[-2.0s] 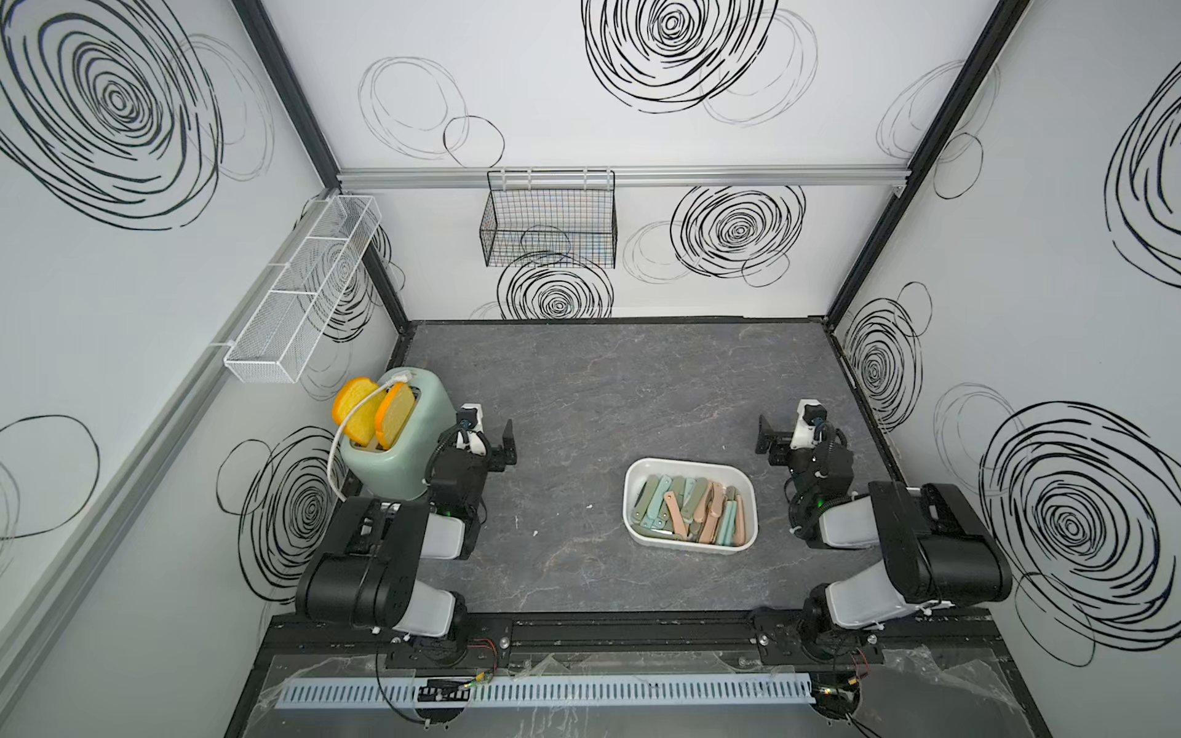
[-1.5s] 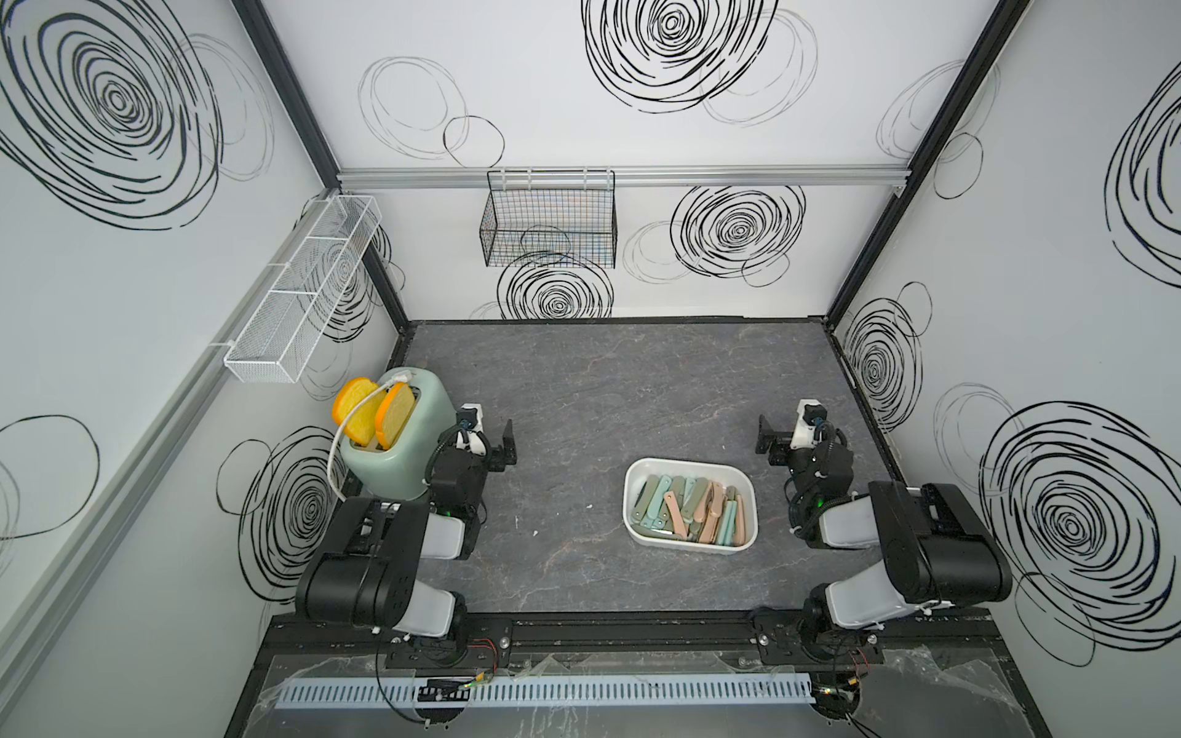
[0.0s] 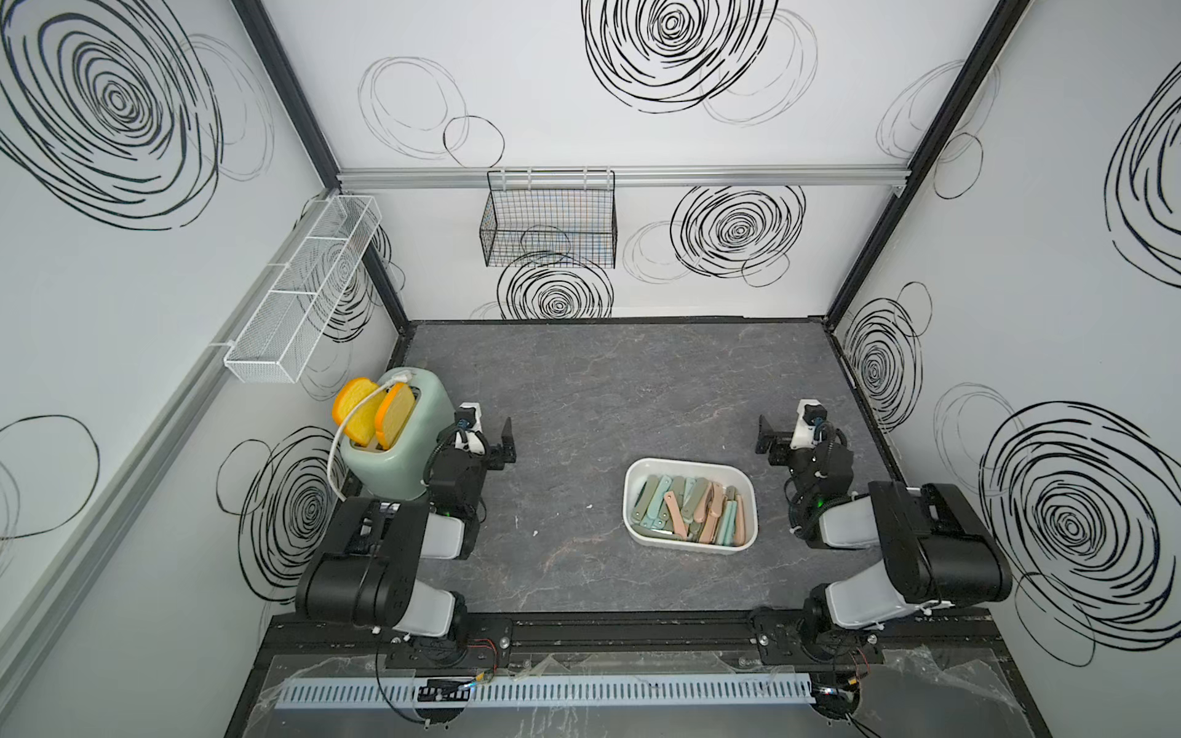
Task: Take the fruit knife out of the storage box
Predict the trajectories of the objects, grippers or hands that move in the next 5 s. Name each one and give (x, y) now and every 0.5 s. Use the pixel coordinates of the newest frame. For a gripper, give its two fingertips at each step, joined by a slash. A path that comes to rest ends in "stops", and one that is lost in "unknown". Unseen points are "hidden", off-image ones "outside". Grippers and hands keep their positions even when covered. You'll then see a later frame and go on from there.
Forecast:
white storage box: (690, 506) (690, 506) (690, 506) (690, 506) (690, 506) (690, 506) (690, 506) (690, 506) (685, 504) (667, 497) (656, 487)
mint green fruit knife: (727, 522) (727, 522) (727, 522) (727, 522) (727, 522) (727, 522) (727, 522) (727, 522) (722, 522) (703, 514) (690, 499)
pink fruit knife: (740, 522) (740, 522) (740, 522) (740, 522) (740, 522) (740, 522) (740, 522) (740, 522) (735, 522) (717, 514) (704, 499)
pink fruit knife: (701, 507) (701, 507) (701, 507) (701, 507) (701, 507) (701, 507) (701, 507) (701, 507) (696, 505) (678, 497) (664, 487)
pink fruit knife: (712, 517) (712, 517) (712, 517) (712, 517) (712, 517) (712, 517) (712, 517) (712, 517) (707, 517) (688, 510) (674, 496)
left gripper: (454, 417)/(509, 415) (454, 417)/(509, 415) (454, 417)/(509, 415) (454, 417)/(509, 415) (454, 415)/(509, 414) (463, 395)/(517, 391) (555, 404)/(590, 408) (626, 493)/(637, 474) (622, 486)/(630, 473) (605, 487)/(613, 478) (599, 484)/(607, 476)
right gripper: (762, 415)/(817, 413) (762, 415)/(817, 413) (762, 415)/(817, 413) (762, 415)/(817, 413) (762, 414)/(817, 412) (762, 378)/(817, 378) (721, 382)/(762, 382) (701, 423)/(731, 424) (701, 467)/(724, 470) (688, 487)/(708, 490) (674, 484)/(693, 485)

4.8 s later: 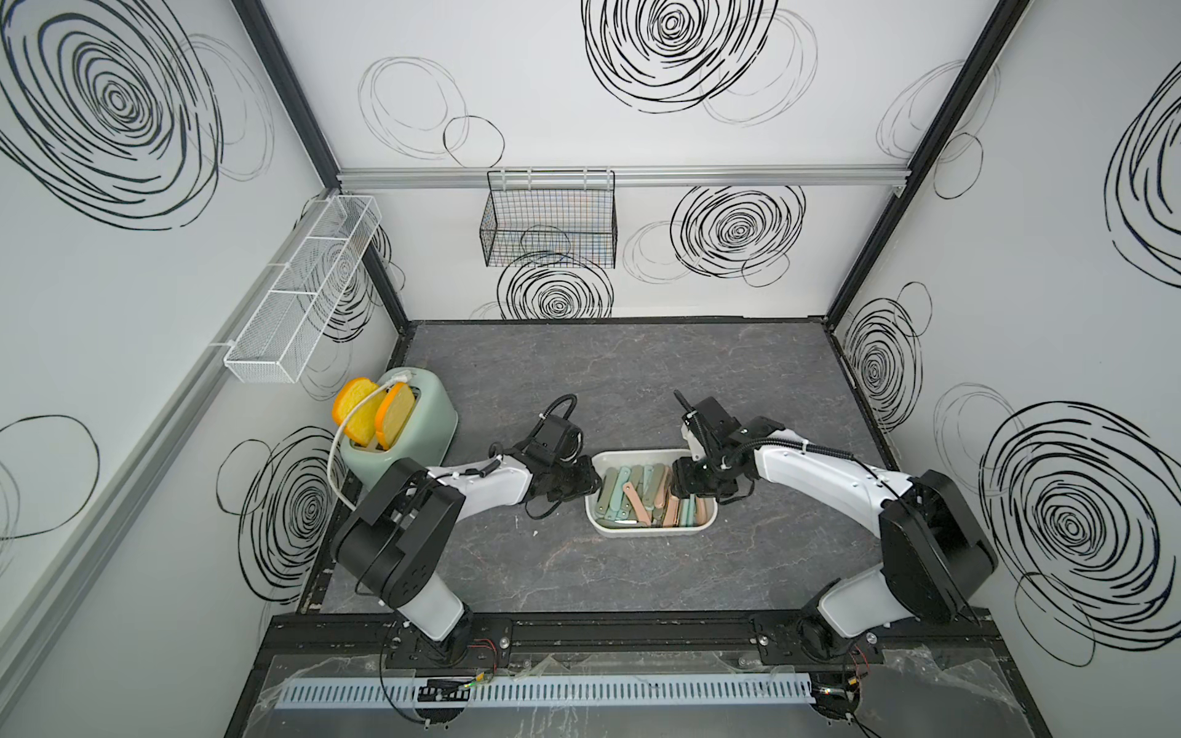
white storage box: (651, 491) (663, 483) (671, 476) stops
mint green fruit knife: (687, 506) (696, 490) (703, 478) (701, 478) (702, 477) (703, 476) (704, 475) (705, 474) (707, 462) (710, 446) (729, 406)
pink fruit knife: (701, 506) (708, 488) (714, 474) stops
pink fruit knife: (672, 504) (678, 484) (682, 467) (678, 461) stops
left gripper: (590, 491)/(598, 483) (611, 473)/(620, 464) (625, 458)/(635, 446) (614, 453)/(621, 442) (610, 463)/(618, 453) (608, 470)/(615, 461) (606, 475)/(613, 466) (604, 479)/(611, 470) (605, 477)/(612, 468) (607, 473)/(614, 464) (612, 470)/(619, 461)
right gripper: (675, 489)/(694, 491) (671, 476)/(692, 475) (670, 466)/(692, 464) (680, 472)/(700, 470) (687, 477)/(706, 474) (692, 475)/(707, 471) (695, 472)/(707, 469) (697, 469)/(707, 467) (700, 459)/(709, 457) (702, 447)/(712, 445) (724, 408)/(733, 407)

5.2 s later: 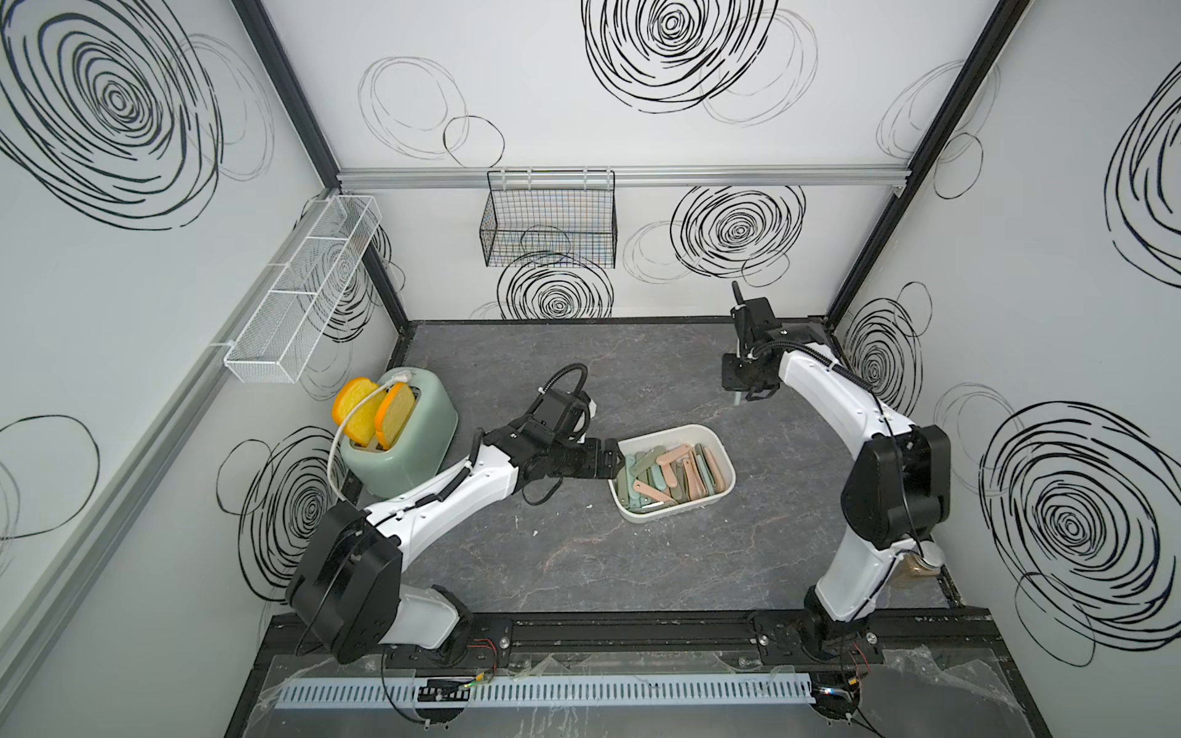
left gripper: (614, 469)/(622, 459) (614, 472)/(622, 463) (616, 470)/(624, 461) (615, 472)/(622, 463) (610, 478)/(617, 469) (604, 486)/(611, 477) stops
right gripper: (734, 389)/(744, 389) (744, 391)/(753, 391) (742, 397)/(751, 397) (730, 397)/(743, 395) (726, 399)/(742, 397) (714, 424)/(731, 421) (697, 457)/(713, 454) (694, 463)/(710, 460) (697, 463)/(707, 461) (697, 448)/(707, 446) (701, 445)/(710, 443)

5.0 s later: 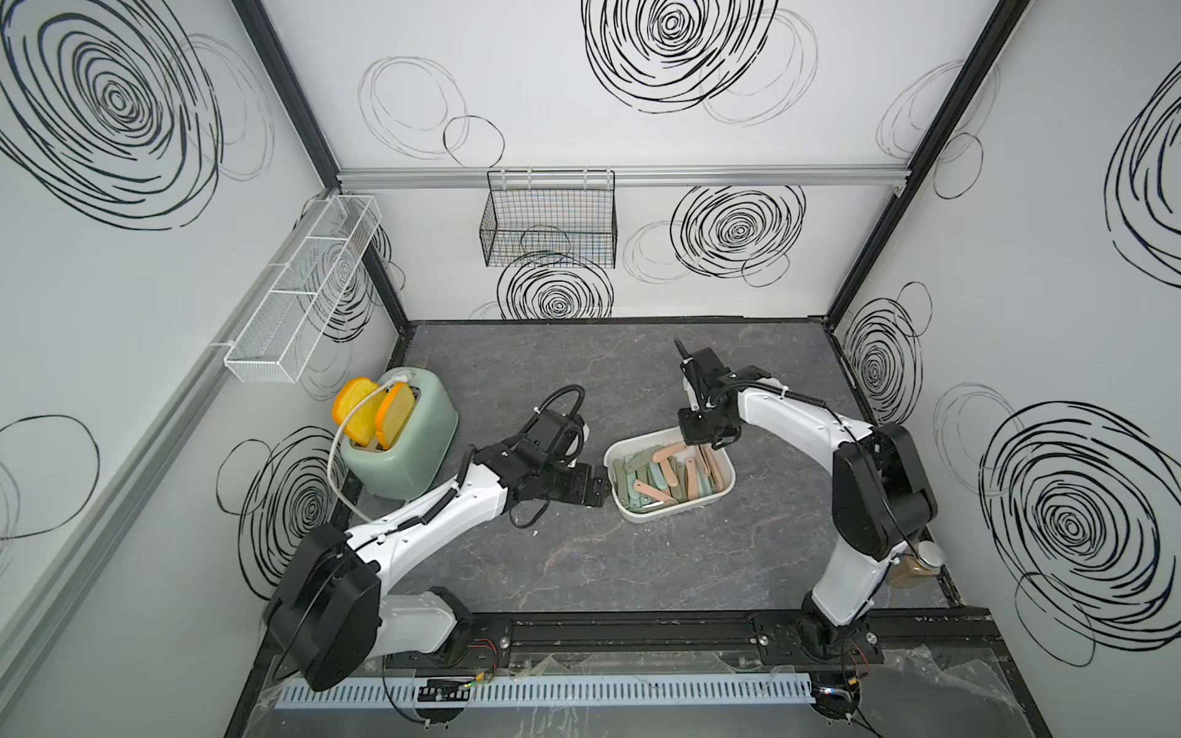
pink fruit knife: (710, 458) (715, 439) (720, 419) (721, 409) (720, 404) stops
left gripper: (602, 494)/(609, 485) (612, 483)/(619, 473) (623, 470)/(630, 461) (629, 465)/(636, 455) (632, 464)/(639, 455) (634, 463)/(642, 454) (623, 477)/(630, 467) (608, 494)/(615, 484) (596, 509)/(603, 498) stops
right gripper: (701, 445)/(710, 443) (706, 428)/(715, 427) (710, 411)/(720, 409) (709, 402)/(719, 399) (703, 398)/(715, 394) (697, 394)/(711, 389) (696, 405)/(710, 401) (689, 444)/(705, 440) (675, 476)/(691, 472) (669, 482)/(683, 477) (671, 481)/(682, 477)

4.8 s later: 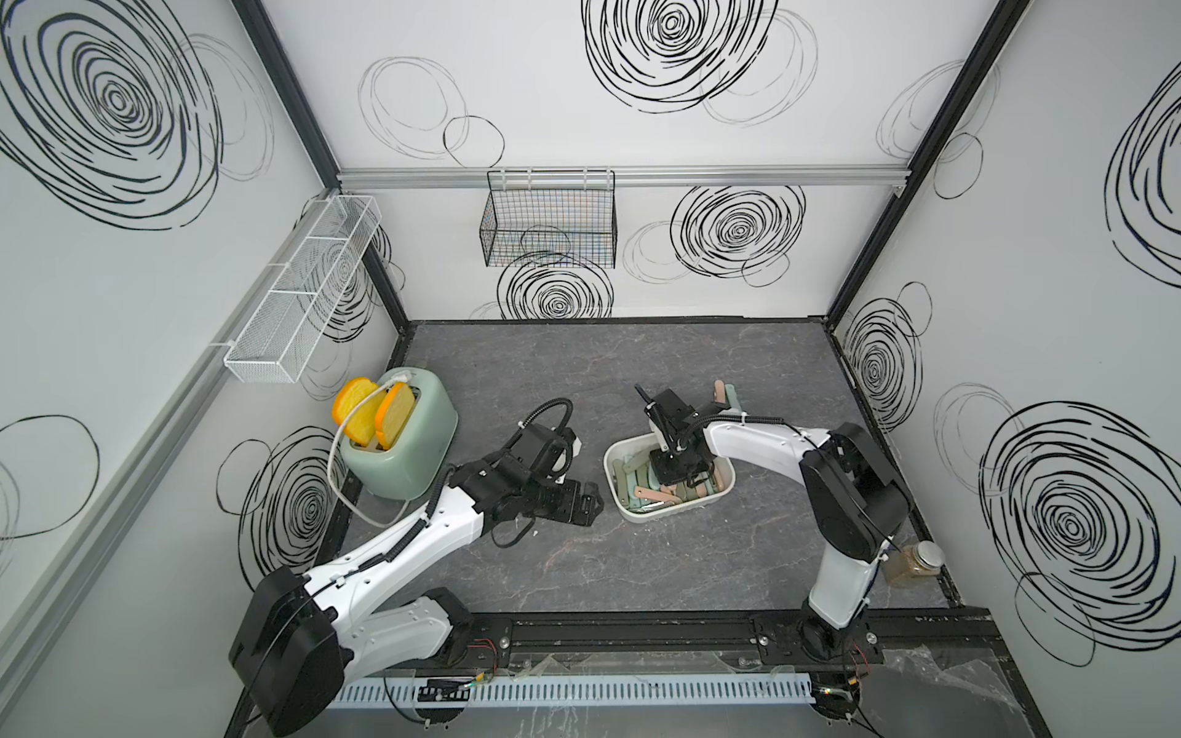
pink fruit knife: (674, 474) (679, 472) (688, 472) (693, 472) (695, 469) (700, 435) (701, 397) (705, 393) (710, 399) (710, 399) hidden
left gripper: (592, 515)/(600, 504) (594, 515)/(602, 504) (597, 509)/(605, 498) (602, 500)/(610, 489) (606, 494)/(614, 483) (613, 484)/(620, 473) (619, 474)/(626, 463) (622, 470)/(630, 459) (626, 467)/(633, 456) (620, 471)/(627, 460) (608, 488)/(616, 477)
right gripper: (670, 483)/(681, 480) (674, 478)/(683, 474) (683, 473)/(692, 470) (688, 472)/(697, 469) (690, 469)/(699, 466) (696, 439)/(705, 437) (697, 402)/(707, 400) (701, 398)/(710, 397) (705, 402)/(714, 402) (707, 404)/(722, 404) (708, 419)/(723, 417)

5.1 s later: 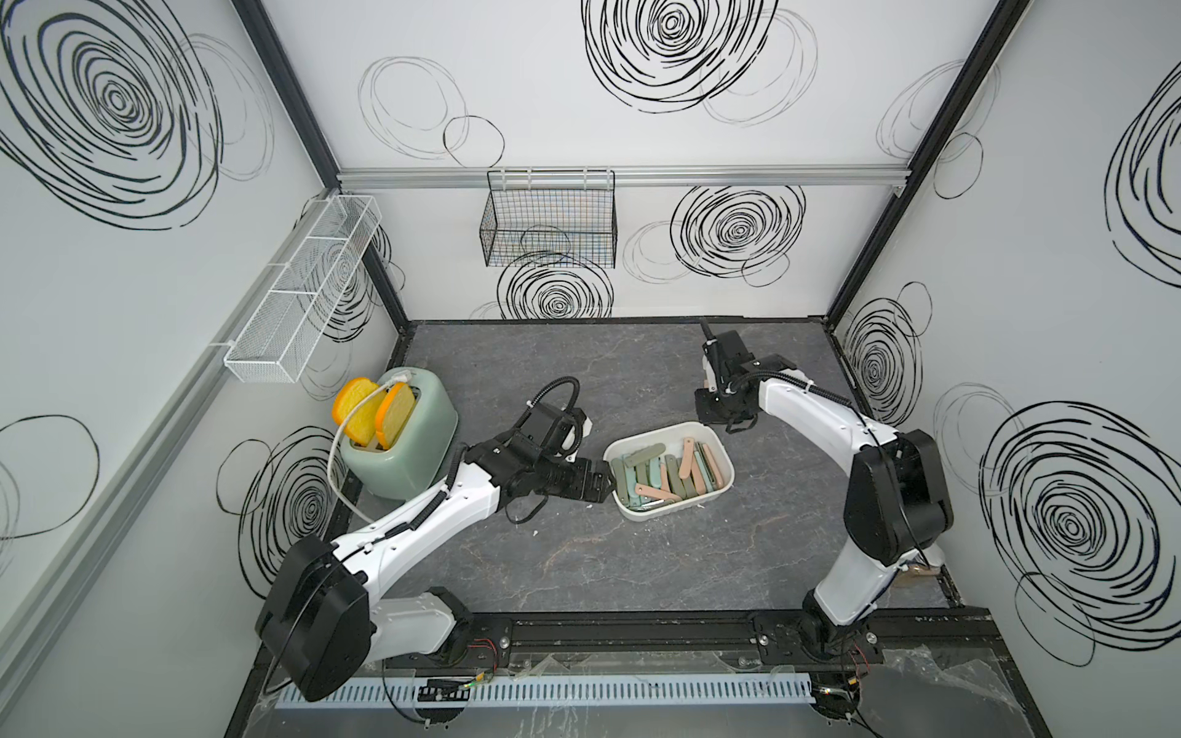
pink fruit knife: (687, 459) (687, 459) (687, 459) (687, 452) (688, 445) (696, 414) (701, 396) (699, 397) (697, 399) (697, 399) hidden
left gripper: (605, 493)/(613, 482) (594, 507)/(602, 496) (592, 509)/(600, 498) (597, 501)/(604, 490) (602, 493)/(609, 482) (614, 472)/(622, 461) (624, 457)/(631, 446) (628, 451)/(635, 440) (630, 448)/(637, 437) (622, 456)/(630, 445) (609, 472)/(616, 461)
right gripper: (705, 424)/(720, 423) (687, 463)/(701, 461) (679, 463)/(692, 463) (681, 453)/(692, 452) (683, 443)/(692, 441) (691, 413)/(700, 411) (695, 394)/(705, 393) (693, 394)/(704, 393) (692, 392)/(704, 392) (692, 394)/(707, 393) (685, 419)/(699, 417)

